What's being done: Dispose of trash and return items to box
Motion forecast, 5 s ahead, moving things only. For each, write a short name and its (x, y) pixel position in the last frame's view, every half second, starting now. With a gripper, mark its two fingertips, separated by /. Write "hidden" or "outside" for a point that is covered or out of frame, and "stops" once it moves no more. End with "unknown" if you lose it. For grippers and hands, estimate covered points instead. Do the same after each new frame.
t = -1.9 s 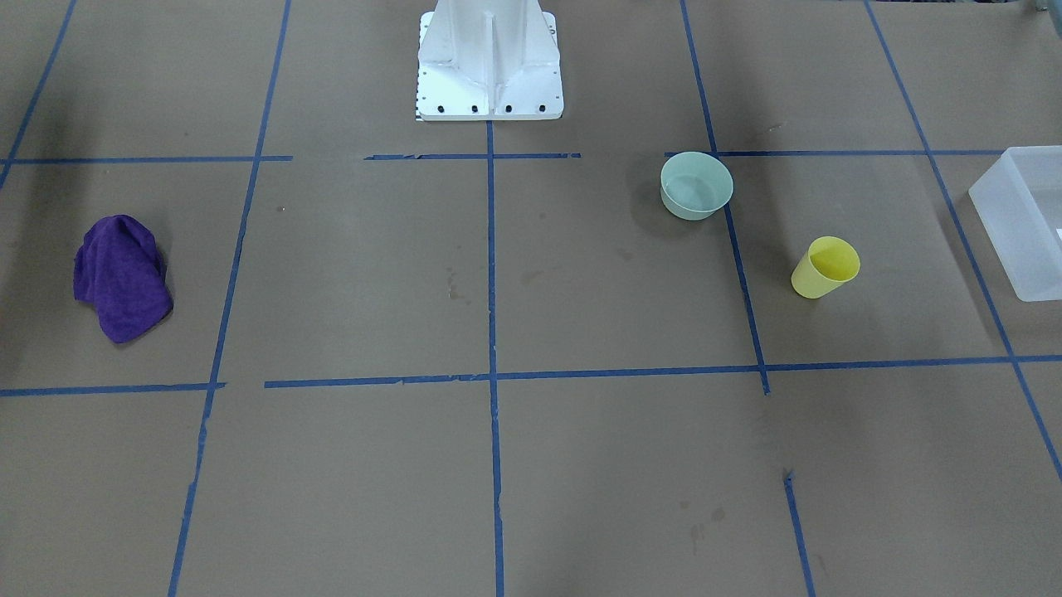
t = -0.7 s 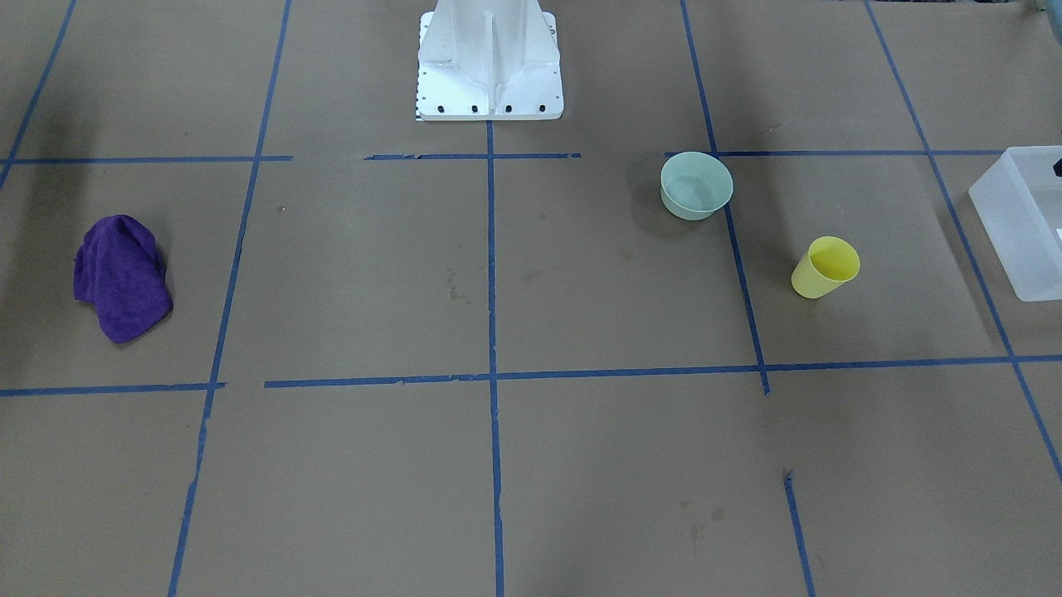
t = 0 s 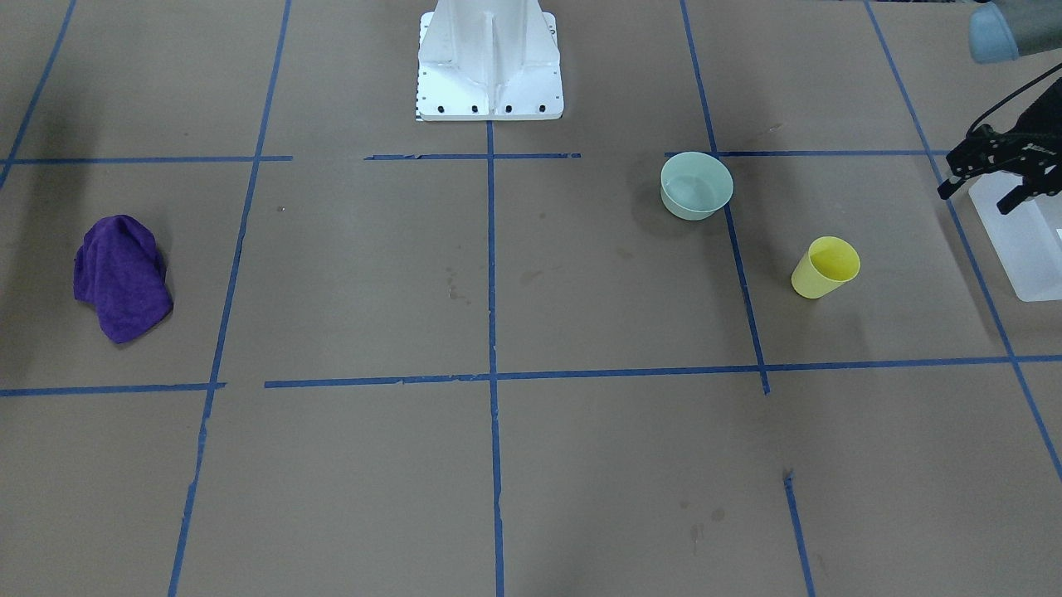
yellow cup: (825, 267) (825, 267) (825, 267) (825, 267) (825, 267) (845, 260) (868, 252) hidden hidden hidden hidden
robot's left gripper: (999, 212)/(943, 197) (932, 235)/(878, 230) (906, 259)/(852, 259) (888, 262)/(835, 262) (865, 266)/(818, 264) (835, 269)/(832, 269) (854, 261)/(851, 261) outside outside outside outside

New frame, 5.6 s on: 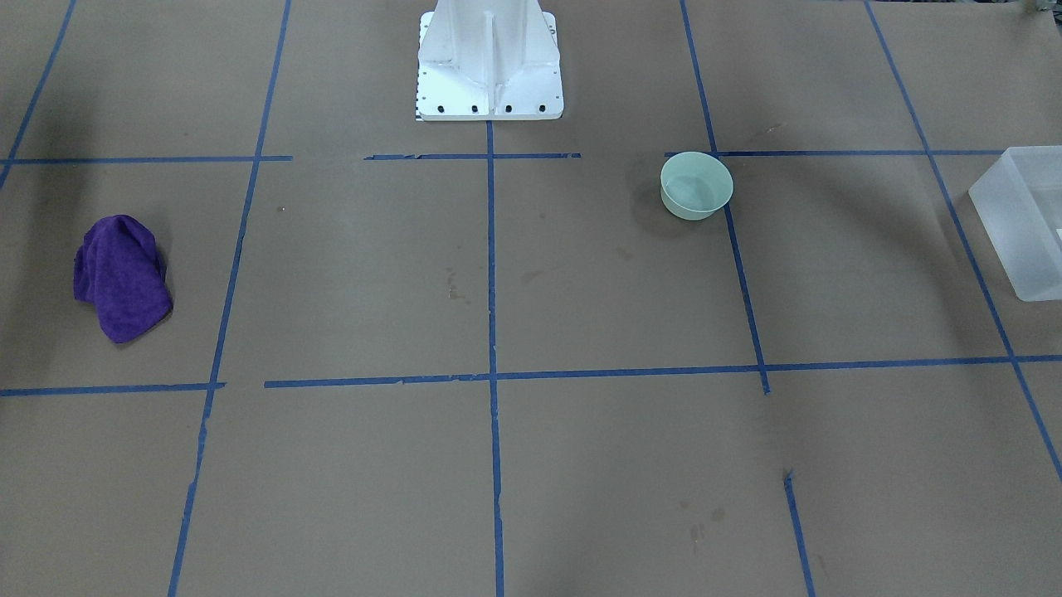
purple cloth: (123, 277) (123, 277) (123, 277) (123, 277) (123, 277) (123, 277) (123, 277) (121, 272) (106, 266) (37, 259) hidden
robot's left gripper: outside outside outside outside outside outside/(1024, 181) (999, 191)/(937, 179) (965, 192)/(906, 181) (891, 187)/(837, 179) (832, 188)/(779, 183) (796, 173)/(745, 166)
robot's right gripper: outside outside outside outside (29, 213)/outside (109, 226)/(50, 231) (130, 236)/(73, 237) (137, 243)/(108, 243) (104, 234)/(101, 234) outside outside

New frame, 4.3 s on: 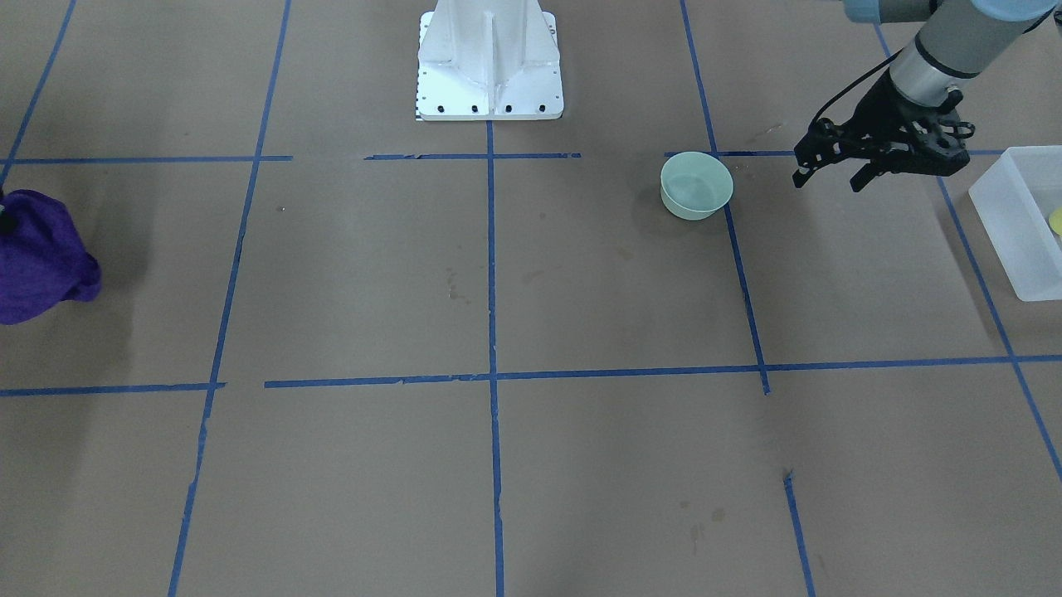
pale green bowl: (695, 186) (695, 186) (695, 186) (695, 186) (695, 186) (695, 186) (693, 189) (713, 193) (814, 198) (909, 202) hidden
robot's left gripper: (850, 189)/(797, 184) (801, 179)/(750, 172) (786, 166)/(735, 158) (769, 185)/(719, 178) (755, 201)/(707, 195) (742, 199)/(702, 194) (725, 200)/(715, 199) (724, 195)/(722, 194) (805, 216)/(803, 215) (957, 212)/(955, 211) outside
robot's right gripper: (18, 223)/(16, 223) outside outside outside outside outside outside outside outside outside outside

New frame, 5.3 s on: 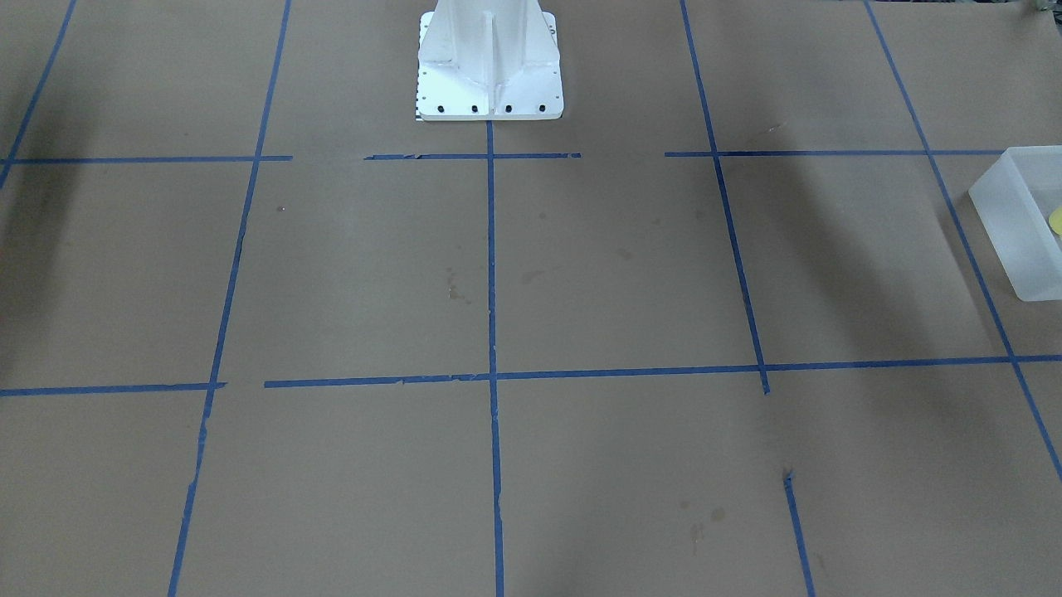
robot's left gripper: outside outside outside outside outside outside outside outside/(1008, 229) (1040, 211)/(978, 198) (1057, 200)/(994, 184) outside/(999, 183)

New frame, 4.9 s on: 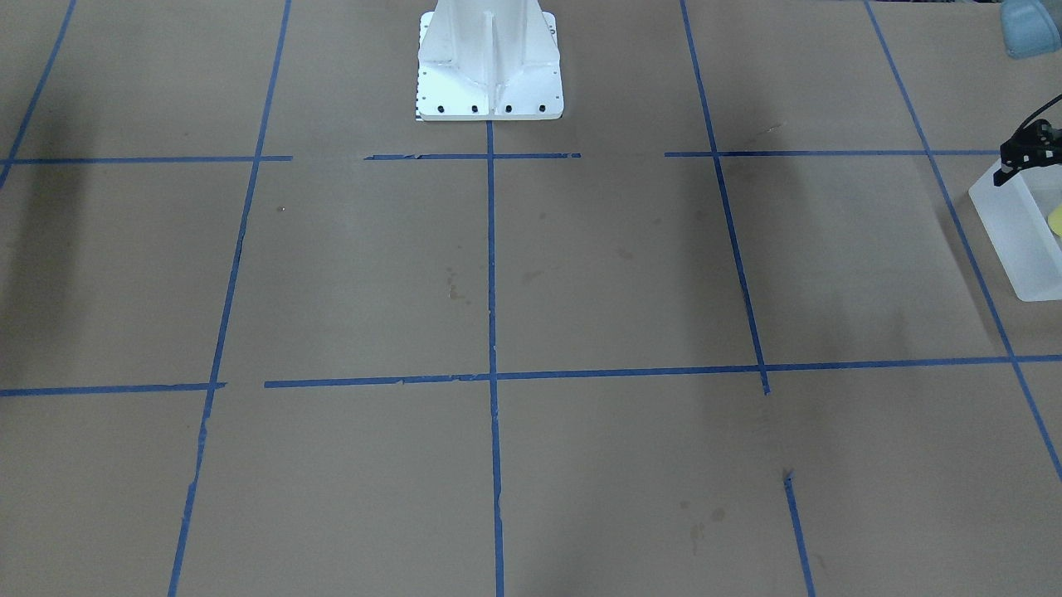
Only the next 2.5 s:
robot's left gripper: outside/(999, 183) outside/(1011, 187) outside/(1032, 188) stops

